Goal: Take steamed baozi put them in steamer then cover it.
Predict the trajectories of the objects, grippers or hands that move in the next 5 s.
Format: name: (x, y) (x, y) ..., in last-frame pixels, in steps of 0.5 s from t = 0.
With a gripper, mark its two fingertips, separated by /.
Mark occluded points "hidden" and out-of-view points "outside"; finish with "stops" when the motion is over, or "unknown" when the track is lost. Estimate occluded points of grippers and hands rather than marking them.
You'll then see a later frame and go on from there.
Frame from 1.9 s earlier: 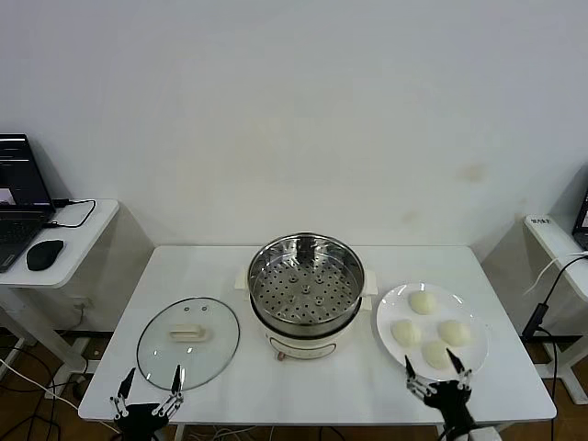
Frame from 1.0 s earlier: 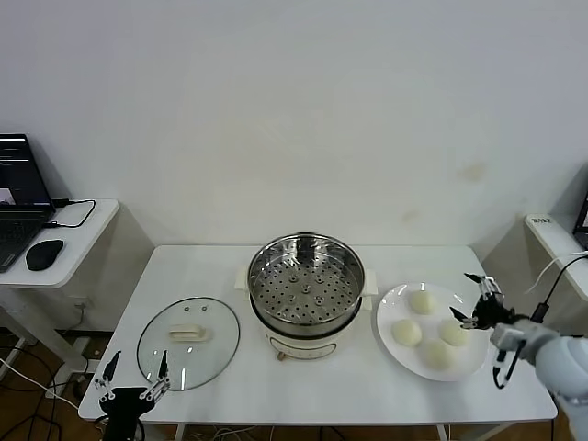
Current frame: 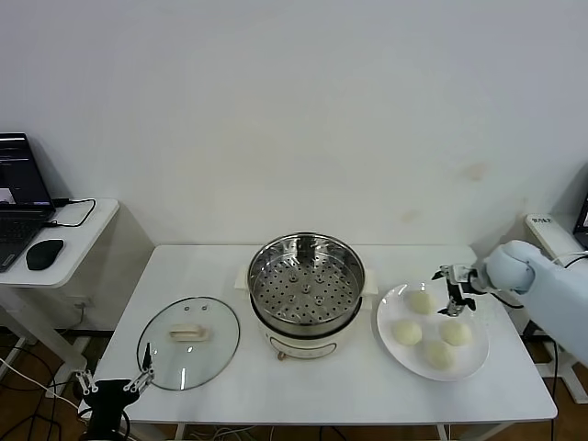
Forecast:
white baozi: (423, 301) (423, 301) (423, 301) (422, 301) (426, 288) (409, 239) (342, 225) (301, 249) (299, 258) stops
robot's left gripper: (100, 344)/(148, 343) (95, 343)/(143, 341) (91, 343)/(140, 341) (89, 344)/(138, 342) (91, 340)/(139, 338) (93, 333)/(141, 331) (83, 331)/(131, 329) (74, 332)/(123, 328) (74, 332)/(123, 329) (74, 330)/(123, 326) (79, 328)/(129, 325)
robot's right gripper: (433, 282)/(437, 313) (427, 287)/(431, 315) (425, 290)/(428, 314) (425, 294)/(427, 312) (431, 271)/(433, 289) (396, 220)/(400, 240) (325, 223)/(336, 242) (293, 247)/(309, 260) (290, 254)/(312, 266) (299, 232)/(325, 254) (372, 238)/(388, 271)

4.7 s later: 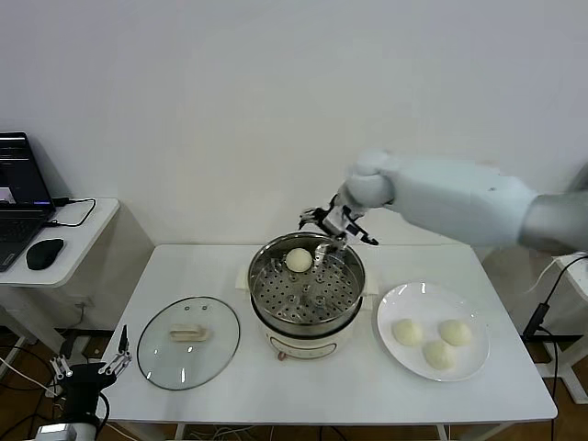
white baozi: (406, 332) (406, 332) (406, 332) (406, 332) (406, 332) (407, 329) (396, 315) (360, 291) (324, 268) (289, 268) (274, 282)
robot's right gripper: (317, 225)/(340, 251) (394, 254)/(409, 289) (417, 292)/(429, 326) (418, 308)/(427, 341) (408, 319)/(414, 348) (409, 319)/(414, 341) (414, 300)/(418, 320) (389, 243)/(392, 265) (323, 242)/(325, 265) (289, 264)/(290, 286) (277, 271)/(277, 295)

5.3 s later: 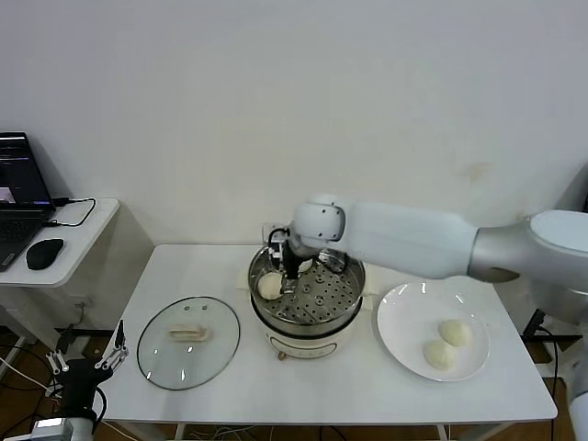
white baozi: (439, 355) (439, 355) (439, 355) (439, 355) (440, 354) (441, 353) (442, 353) (411, 307) (379, 262) (343, 263) (312, 291)
robot's left gripper: (70, 324)/(121, 321) (74, 323)/(124, 321) (81, 326)/(130, 324) (81, 331)/(130, 328) (79, 333)/(128, 330) (78, 333)/(127, 331) (75, 331)/(125, 328) (75, 325)/(125, 323) (77, 322)/(127, 319) (69, 324)/(119, 320) (63, 326)/(114, 322)
robot's right gripper: (284, 257)/(286, 290) (353, 252)/(363, 286) (432, 292)/(447, 329) (448, 330)/(463, 366) (441, 338)/(453, 373) (441, 342)/(449, 369) (441, 343)/(447, 366) (437, 305)/(441, 328) (398, 234)/(402, 258) (328, 252)/(339, 275) (304, 286)/(323, 302)

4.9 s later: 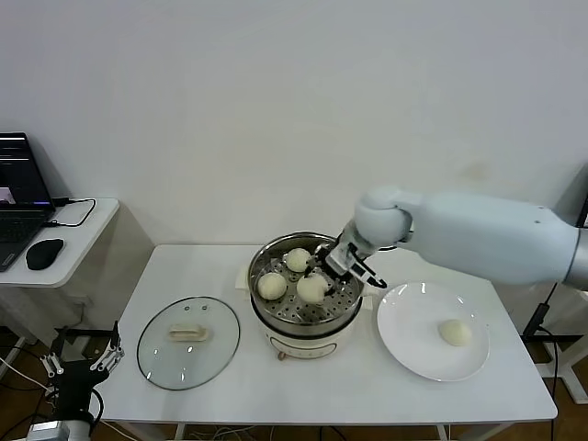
white baozi: (312, 289) (311, 302) (310, 311) stops
white baozi: (455, 332) (455, 332) (455, 332) (455, 332) (455, 332) (455, 332) (455, 332) (455, 332) (455, 329) (447, 296) (382, 245)
robot's right gripper: (307, 280)/(325, 298) (303, 302)/(325, 314) (302, 275)/(333, 296) (358, 239)/(377, 272) (431, 271)/(442, 306) (458, 299)/(467, 333) (461, 313)/(468, 346) (458, 320)/(463, 348) (457, 323)/(461, 343) (447, 287)/(449, 308) (384, 236)/(386, 259)

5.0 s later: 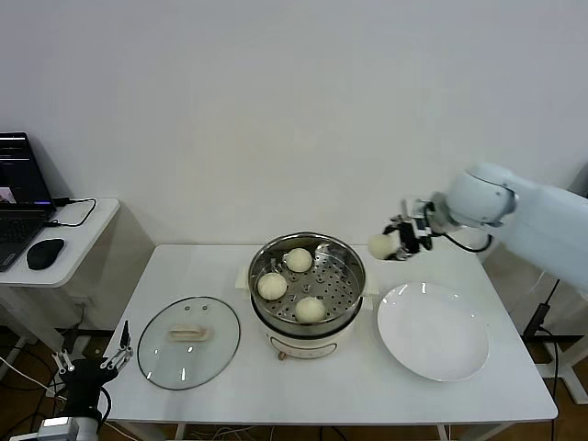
white baozi: (382, 245) (334, 255) (328, 275) stops
robot's left gripper: (76, 323)/(125, 321) (75, 324)/(124, 321) (74, 325)/(123, 322) (73, 325)/(123, 321) (75, 327)/(124, 323) (87, 330)/(135, 327) (109, 317)/(148, 331) (161, 321)/(171, 343) (181, 316)/(184, 338) (185, 306)/(188, 327) (184, 306)/(187, 321)
robot's right gripper: (384, 236)/(386, 259) (340, 246)/(340, 268) (335, 267)/(334, 287) (334, 249)/(329, 281) (344, 223)/(329, 256) (379, 215)/(347, 237) (476, 299)/(437, 304) (530, 355)/(485, 350) (544, 379)/(497, 372) (545, 387)/(497, 380) (543, 390)/(495, 383)

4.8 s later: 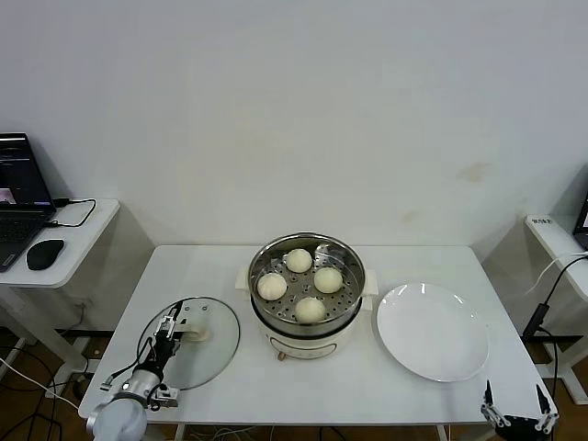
glass lid with cream handle: (188, 343) (185, 343) (176, 336) (169, 315) (193, 289) (254, 279) (294, 277) (306, 279) stops
robot's left gripper: (183, 302)/(187, 321) (183, 312)/(185, 319) (176, 310)/(177, 312) (151, 282)/(153, 284) (178, 254)/(180, 256) (250, 242)/(251, 245) (292, 235)/(293, 238) (301, 241)/(301, 243) (305, 243)/(305, 246) stops
robot's right gripper: (543, 390)/(496, 383) (541, 390)/(493, 384) (532, 386)/(485, 381) (520, 381)/(474, 378) (504, 377)/(459, 376) (495, 379)/(452, 379) (491, 380)/(448, 382) (488, 381)/(446, 383) (485, 382)/(443, 384) stops

